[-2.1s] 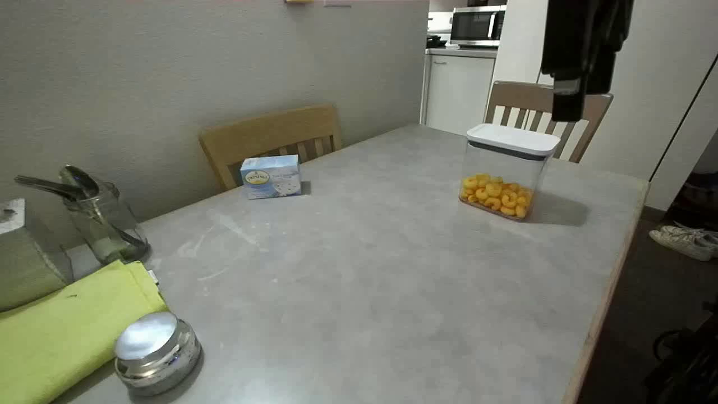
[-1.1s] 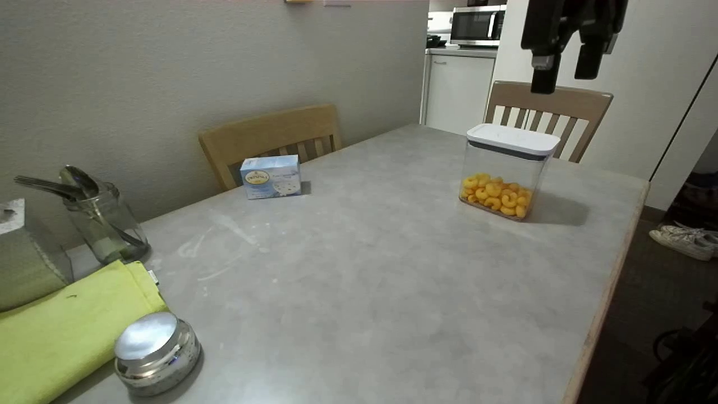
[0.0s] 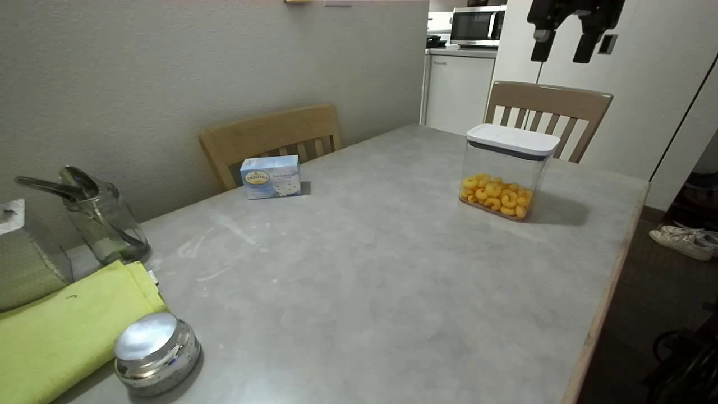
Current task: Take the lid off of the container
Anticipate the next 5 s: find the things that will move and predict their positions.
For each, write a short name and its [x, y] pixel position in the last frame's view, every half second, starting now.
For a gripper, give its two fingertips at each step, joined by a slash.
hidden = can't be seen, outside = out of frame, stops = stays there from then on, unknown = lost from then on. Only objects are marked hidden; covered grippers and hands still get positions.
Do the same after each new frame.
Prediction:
gripper: [578, 62]/[540, 61] [583, 61]/[548, 62] [578, 67]/[553, 72] [546, 75]/[534, 83] [526, 75]/[515, 84] [516, 80]/[503, 91] [506, 102]/[493, 114] [504, 110]/[496, 116] [502, 117]/[502, 117] [511, 134]/[511, 134] [514, 137]/[514, 137]

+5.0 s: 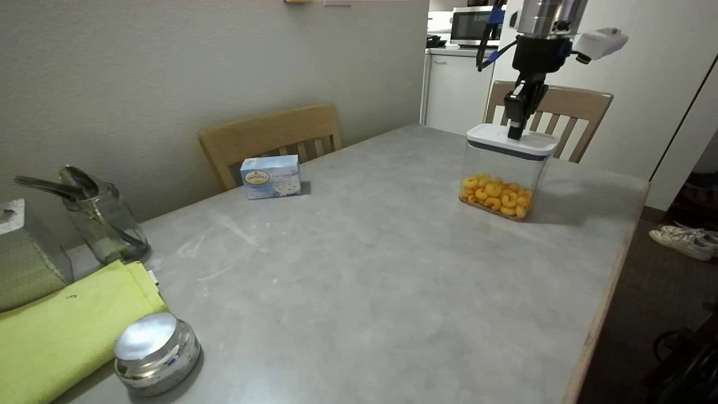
gripper: [514, 137]/[514, 137] [515, 139]/[515, 139] [516, 124]/[516, 124] [515, 99]/[514, 99] [520, 111]/[516, 115] [524, 116]/[515, 126] [525, 119]/[512, 131] [517, 126]/[505, 136] [508, 128]/[499, 137] [505, 128]/[498, 134] [503, 121]/[495, 126]

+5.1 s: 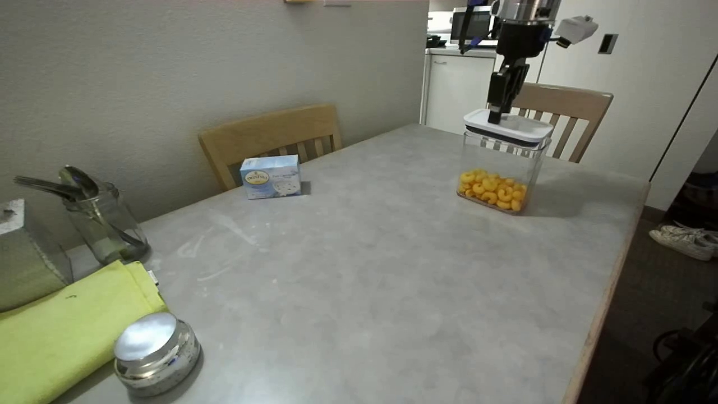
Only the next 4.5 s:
white rectangular lid: [508, 128] [499, 115] [478, 118] [454, 133] [445, 163] [443, 196] [440, 209] [437, 213] stops
gripper: [502, 117]/[494, 123] [496, 98]/[488, 104] [471, 105]/[463, 111] [447, 116]/[437, 123] [440, 149]/[429, 157] [439, 181]/[428, 190] [435, 195]/[425, 204] [436, 177]/[420, 193] [436, 119]/[418, 134] [443, 90]/[425, 103]

